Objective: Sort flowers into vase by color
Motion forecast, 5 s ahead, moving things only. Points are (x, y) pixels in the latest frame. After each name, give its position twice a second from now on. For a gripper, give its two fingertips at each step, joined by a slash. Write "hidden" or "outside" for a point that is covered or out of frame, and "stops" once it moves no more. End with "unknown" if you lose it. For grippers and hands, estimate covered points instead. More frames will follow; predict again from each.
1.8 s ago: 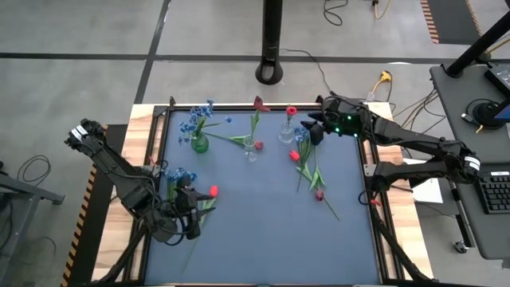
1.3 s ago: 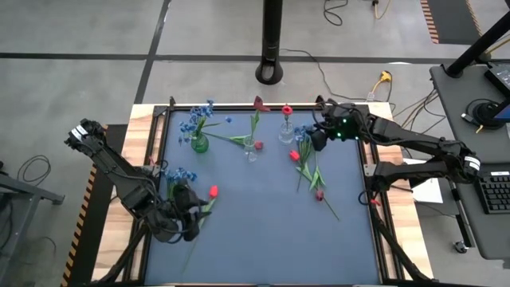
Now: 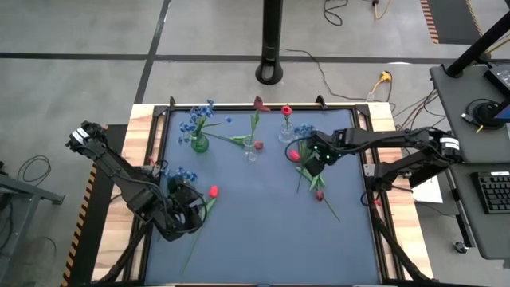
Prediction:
dark red tulip: (318, 177) (318, 177) (318, 177) (321, 176) (326, 174) (340, 166) (350, 160) (347, 171) (327, 196) (303, 201) (296, 200)
blue flower sprig: (304, 146) (304, 146) (304, 146) (303, 147) (303, 147) (304, 145) (309, 135) stops
robot's left gripper: (203, 196)/(206, 203) (205, 188)/(209, 195) (206, 186)/(209, 193) (206, 185)/(210, 192) (206, 185)/(210, 192) (207, 185)/(211, 193) (214, 188)/(217, 196) (216, 189)/(219, 197) (239, 193)/(241, 203) (256, 194)/(257, 205) (257, 194)/(258, 202)
robot's right gripper: (314, 167)/(322, 161) (316, 171)/(324, 165) (316, 169)/(324, 163) (318, 169)/(320, 167) (321, 165)/(322, 165) (334, 156)/(334, 156) (342, 146)/(342, 146) (335, 159)/(335, 159) (314, 196)/(314, 195) (291, 199)/(291, 198) (283, 198)/(283, 198)

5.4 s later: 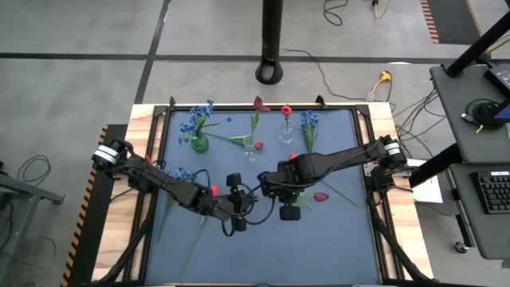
dark red tulip: (296, 197) (294, 187) (278, 163) (271, 149) (279, 157) (284, 164) (281, 167) (270, 158) (260, 139) (259, 127) (257, 121)
robot's left gripper: (258, 198)/(258, 198) (256, 194)/(256, 194) (245, 179)/(245, 179) (239, 172)/(239, 172) (245, 178)/(245, 178) (246, 179)/(246, 179) (245, 177)/(247, 182) (239, 179)/(243, 189) (226, 177)/(230, 187) stops
robot's right gripper: (282, 197)/(282, 197) (280, 185)/(281, 177) (283, 188)/(284, 177) (273, 183)/(274, 171) (260, 177)/(261, 165) (257, 174)/(258, 166) (257, 170)/(257, 169) (256, 156)/(256, 156) (257, 136)/(257, 136) (254, 129)/(254, 129) (250, 126)/(251, 126)

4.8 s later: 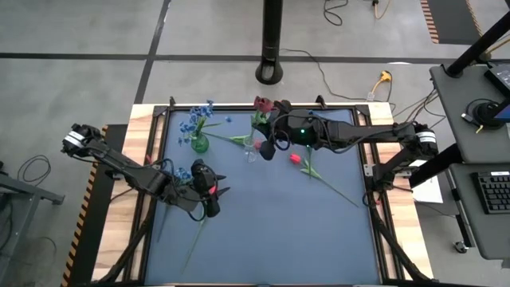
dark red tulip: (258, 120) (256, 122) (256, 123) (256, 126) (256, 129) (255, 134) (255, 139) stops
robot's left gripper: (226, 178)/(229, 187) (226, 178)/(229, 187) (226, 178)/(229, 187) (226, 178)/(229, 187) (226, 178)/(229, 187) (226, 178)/(229, 187) (226, 178)/(229, 187) (227, 190)/(230, 199) (219, 196)/(222, 205) (202, 215)/(207, 221) (201, 221)/(207, 227)
robot's right gripper: (252, 124)/(253, 124) (251, 125)/(251, 124) (251, 126)/(252, 126) (252, 127)/(252, 127) (251, 130)/(253, 125) (249, 133)/(254, 124) (251, 131)/(257, 120) (252, 134)/(258, 120) (257, 137)/(262, 122) (271, 150)/(274, 135) (272, 151)/(275, 136)

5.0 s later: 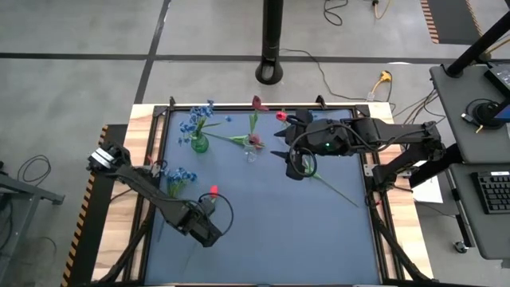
red tulip: (202, 218) (204, 218) (209, 213) (228, 222) (243, 216) (256, 194) (257, 189) (260, 184) (270, 173) (300, 119) (304, 92)
robot's left gripper: (201, 221)/(207, 227) (201, 220)/(204, 223) (203, 216)/(203, 217) (227, 225)/(227, 225) (245, 213)/(245, 213) (256, 195)/(256, 195) (258, 188)/(258, 188) (258, 186)/(258, 189) (246, 182)/(248, 194) (227, 187)/(228, 198) (217, 185)/(220, 195)
robot's right gripper: (272, 151)/(275, 136) (273, 153)/(275, 138) (274, 156)/(276, 142) (282, 171)/(282, 155) (271, 194)/(270, 179) (256, 200)/(256, 184) (252, 195)/(252, 182) (252, 188)/(252, 187) (264, 168)/(264, 167) (296, 116)/(296, 116) (299, 90)/(299, 90)

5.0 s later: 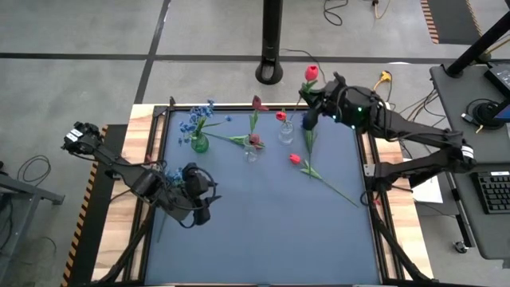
red tulip: (304, 92) (300, 92) (299, 95) (298, 97) (296, 104) (295, 109) (298, 109) (301, 114) stops
robot's left gripper: (217, 185)/(220, 195) (217, 184)/(220, 194) (217, 184)/(220, 194) (217, 184)/(220, 194) (217, 184)/(220, 194) (217, 184)/(220, 194) (216, 184)/(220, 194) (211, 187)/(215, 196) (182, 192)/(189, 198) (171, 198)/(180, 203) (169, 200)/(177, 204)
robot's right gripper: (299, 91)/(299, 90) (295, 91)/(295, 91) (293, 95)/(294, 94) (293, 96)/(294, 96) (293, 99)/(295, 97) (292, 103)/(297, 98) (294, 105)/(303, 97) (297, 102)/(306, 92) (302, 98)/(311, 88) (300, 103)/(309, 92) (299, 106)/(307, 95)

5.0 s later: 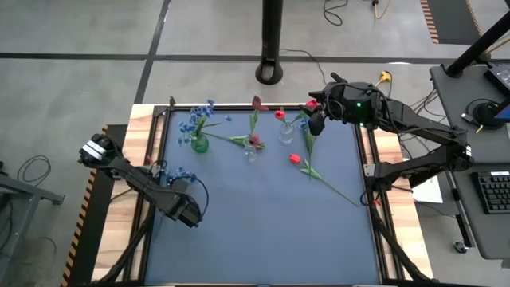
blue flower sprig: (174, 188) (174, 189) (174, 189) (176, 190) (180, 191) (208, 194) (229, 201) (228, 188) (188, 128) (162, 104) (143, 92)
robot's left gripper: (168, 200)/(176, 203) (167, 200)/(175, 203) (165, 197)/(173, 200) (169, 197)/(174, 199) (176, 200)/(177, 200) (201, 200)/(201, 200) (227, 211)/(227, 211) (232, 197)/(232, 197) (204, 143)/(204, 143) (164, 99)/(164, 99) (158, 104)/(158, 104)
robot's right gripper: (299, 106)/(307, 95) (299, 106)/(307, 96) (298, 107)/(307, 97) (298, 109)/(306, 99) (299, 110)/(307, 100) (299, 116)/(307, 105) (297, 137)/(303, 125) (299, 153)/(304, 141) stops

